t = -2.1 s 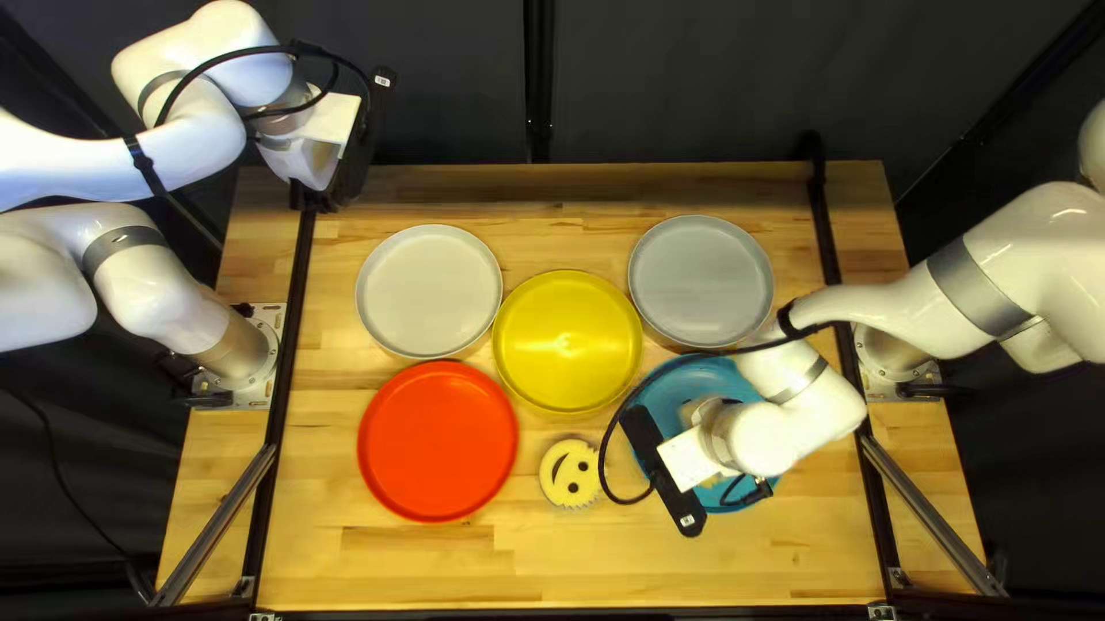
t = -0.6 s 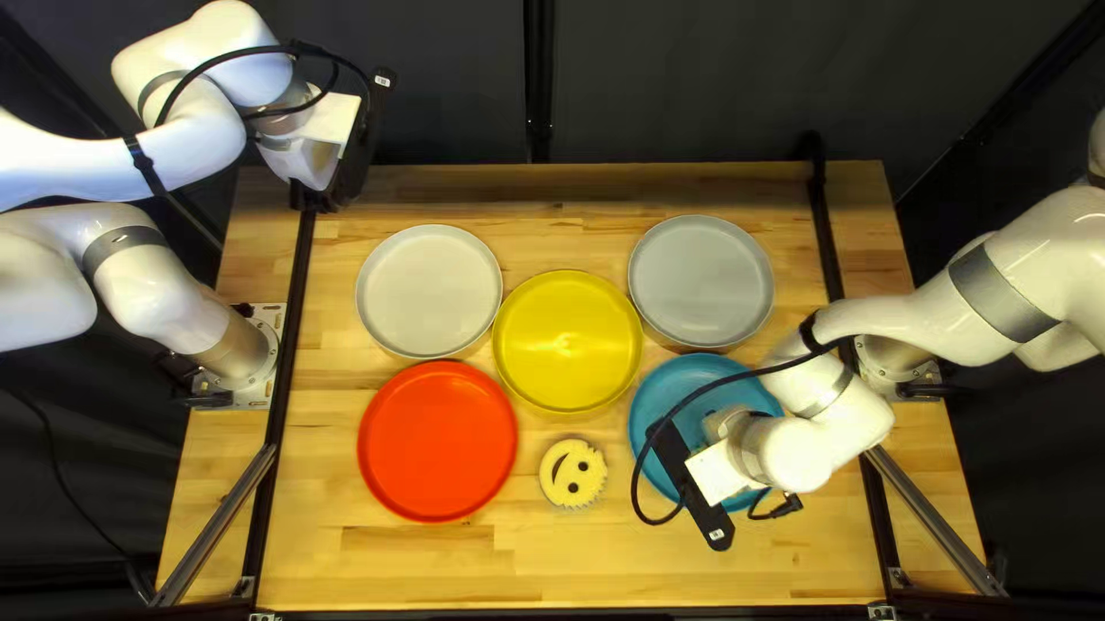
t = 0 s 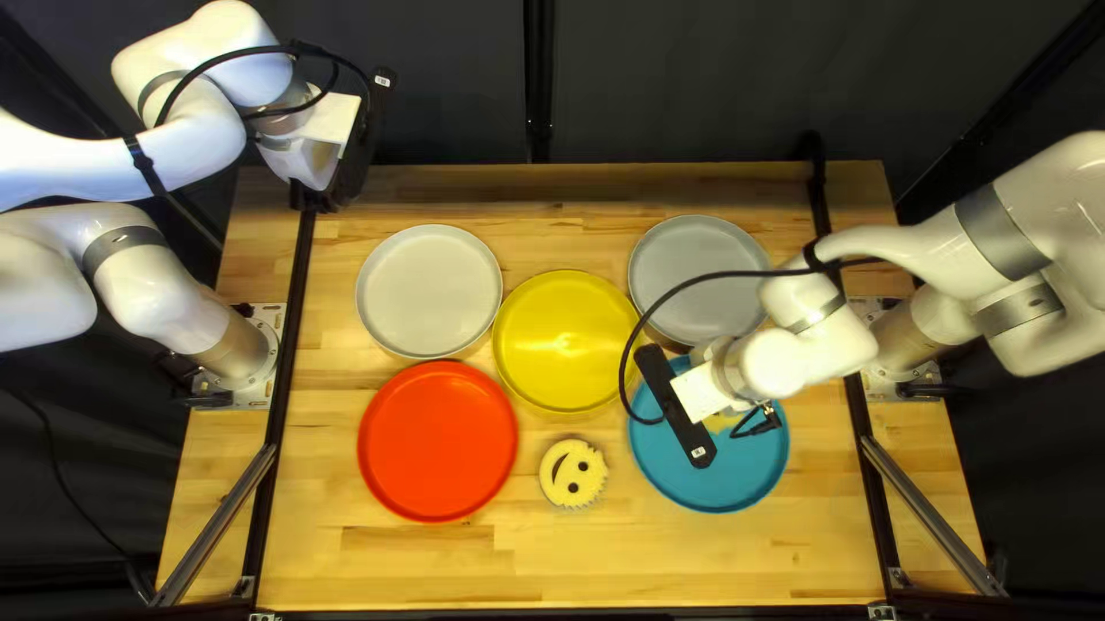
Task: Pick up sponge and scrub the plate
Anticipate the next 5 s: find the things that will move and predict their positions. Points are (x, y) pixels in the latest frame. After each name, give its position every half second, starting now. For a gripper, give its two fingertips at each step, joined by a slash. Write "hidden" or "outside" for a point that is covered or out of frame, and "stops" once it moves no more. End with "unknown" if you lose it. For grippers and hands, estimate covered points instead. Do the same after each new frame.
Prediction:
yellow smiley sponge: (718, 405) (735, 424) (742, 442) (721, 453) (706, 459) (703, 455) (699, 450) (711, 430) (729, 423) (700, 425) (717, 413)
robot's right gripper: (706, 377)/(706, 377) (722, 396)/(722, 396) (735, 417)/(735, 417) (690, 433)/(690, 433) (697, 429)/(697, 429) (730, 419)/(730, 419) (683, 423)/(683, 423) (688, 404)/(688, 404) (718, 396)/(718, 396) (674, 406)/(674, 406) (705, 386)/(705, 386)

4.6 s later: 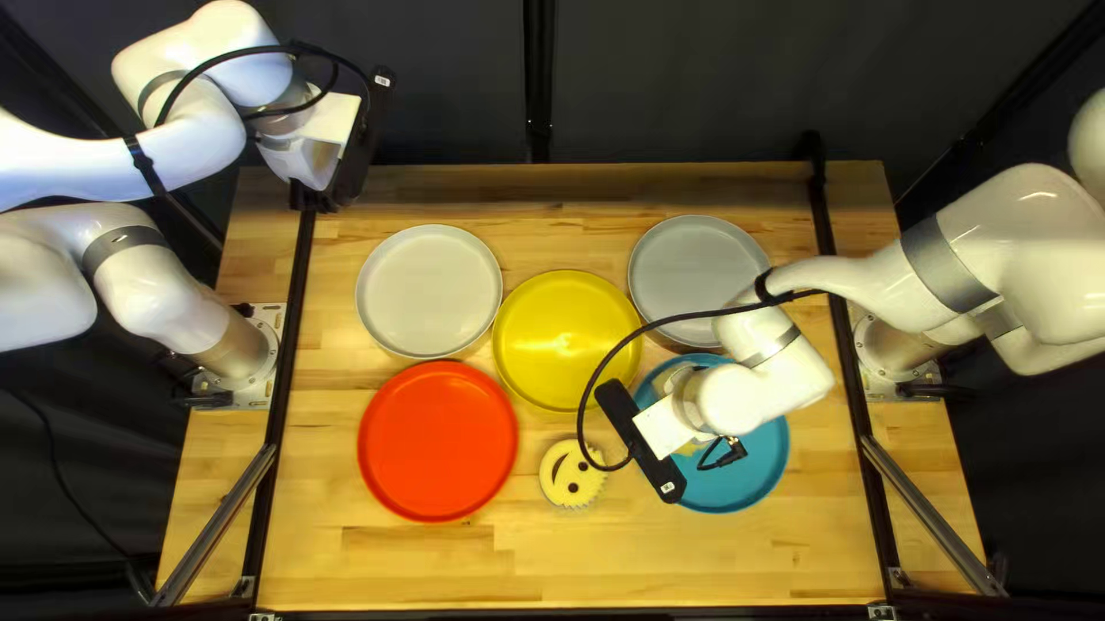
yellow smiley sponge: (691, 426) (727, 408) (701, 404) (707, 402) (712, 400) (718, 399) (683, 374) (647, 348) (620, 345) (583, 350) (591, 355)
robot's right gripper: (673, 401)/(673, 401) (714, 383)/(714, 383) (687, 380)/(687, 380) (673, 374)/(673, 374) (705, 362)/(705, 362) (708, 373)/(708, 373) (662, 345)/(662, 345) (640, 323)/(640, 323) (619, 321)/(619, 321) (580, 326)/(580, 326) (590, 332)/(590, 332)

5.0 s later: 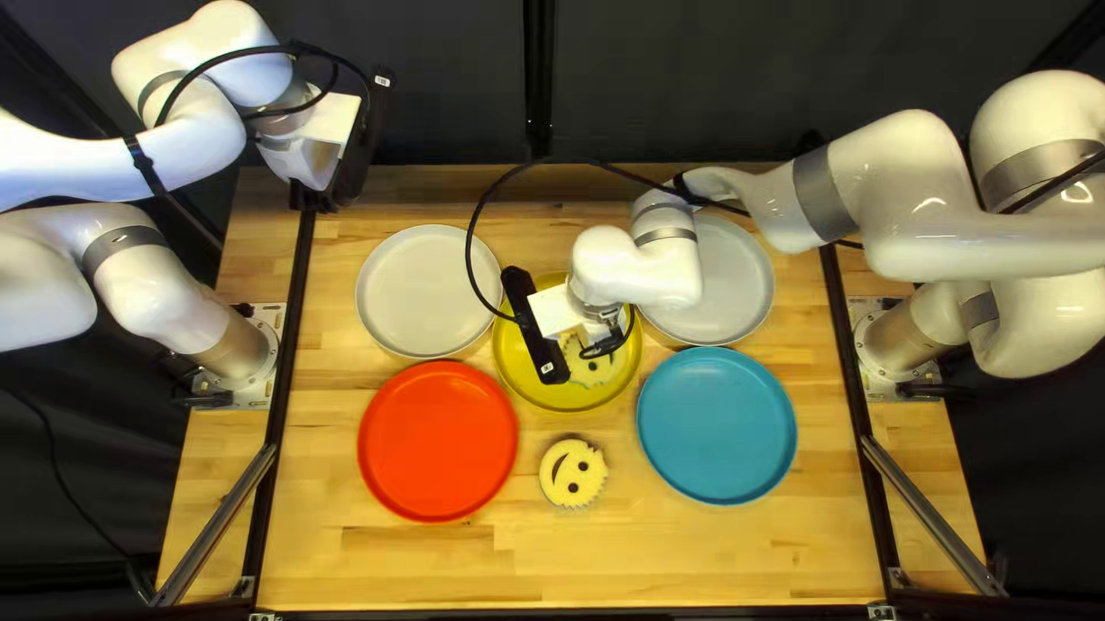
yellow smiley sponge: (591, 355) (565, 359) (584, 363) (588, 358) (560, 346) (569, 343) (587, 338) (563, 330) (546, 323) (551, 318) (555, 312)
robot's right gripper: (590, 332)/(590, 332) (558, 338)/(558, 338) (579, 342)/(579, 342) (594, 336)/(594, 336) (554, 320)/(554, 320) (556, 318)/(556, 318) (594, 312)/(594, 312) (558, 306)/(558, 306) (548, 302)/(548, 302) (592, 296)/(592, 296) (572, 290)/(572, 290)

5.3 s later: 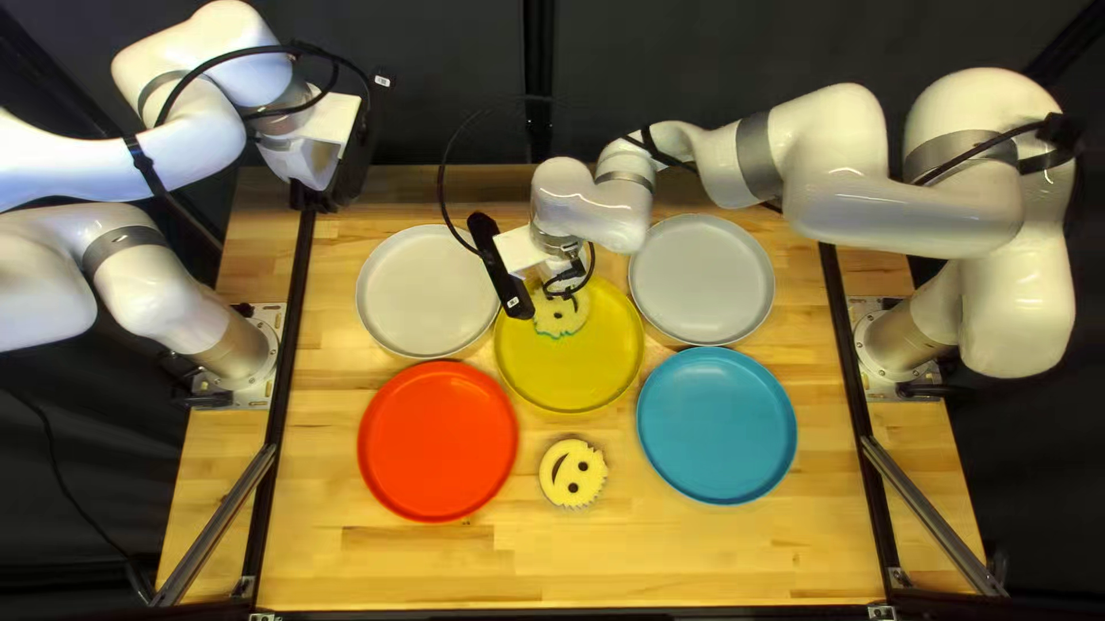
yellow smiley sponge: (558, 309) (563, 317) (559, 347) (546, 325) (545, 333) (544, 341) (548, 322) (555, 329) (562, 336) (569, 317) (574, 318)
robot's right gripper: (555, 285)/(555, 285) (561, 293)/(561, 293) (555, 328)/(555, 328) (542, 302)/(542, 302) (544, 305)/(544, 305) (542, 322)/(542, 322) (543, 290)/(543, 290) (551, 304)/(551, 304) (556, 332)/(556, 332) (564, 292)/(564, 292) (571, 290)/(571, 290)

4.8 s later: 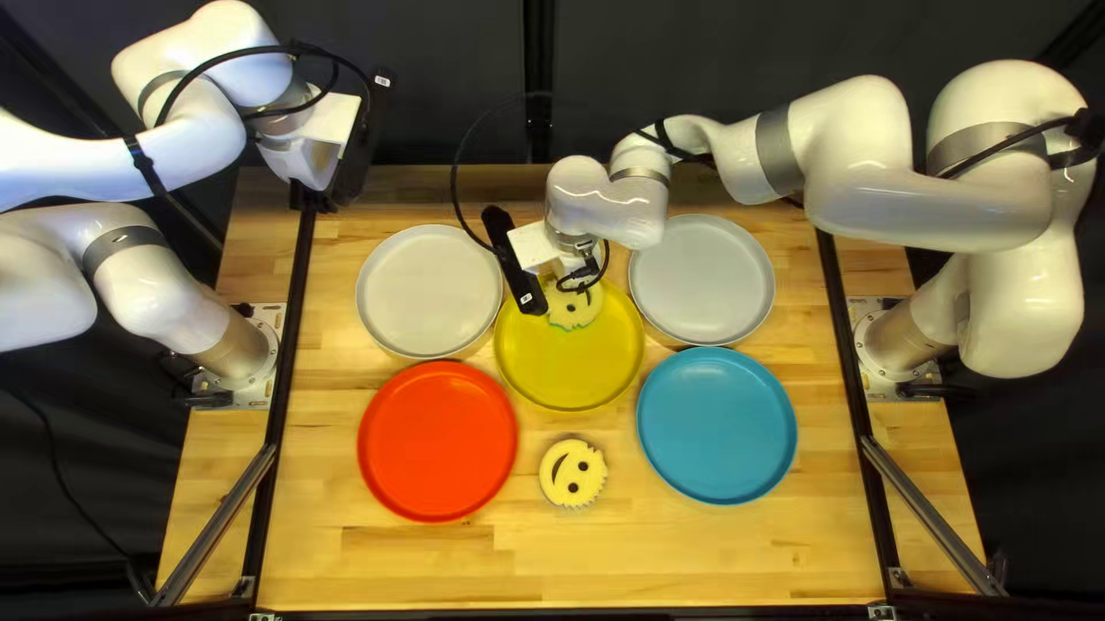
yellow smiley sponge: (572, 300) (577, 338) (584, 352) (594, 356) (605, 359) (603, 343) (593, 318) (597, 343) (586, 327) (582, 319) (579, 354)
robot's right gripper: (568, 277)/(568, 277) (573, 314)/(573, 314) (579, 328)/(579, 328) (581, 286)/(581, 286) (597, 322)/(597, 322) (598, 318)/(598, 318) (588, 288)/(588, 288) (591, 330)/(591, 330) (576, 318)/(576, 318) (577, 289)/(577, 289) (572, 336)/(572, 336)

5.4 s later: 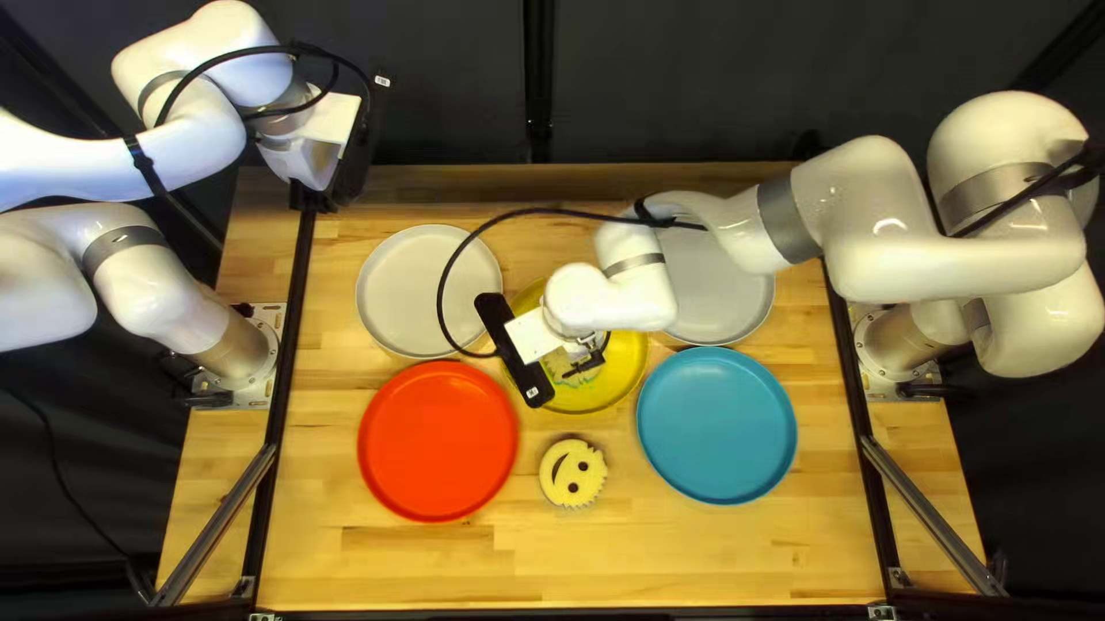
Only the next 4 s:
yellow smiley sponge: (573, 354) (561, 317) (560, 352) (558, 366) (556, 366) (555, 366) (557, 333) (563, 331) (574, 355)
robot's right gripper: (567, 332)/(567, 332) (556, 293)/(556, 293) (553, 332)/(553, 332) (545, 325)/(545, 325) (541, 304)/(541, 304) (545, 343)/(545, 343) (550, 308)/(550, 308) (559, 295)/(559, 295) (566, 344)/(566, 344)

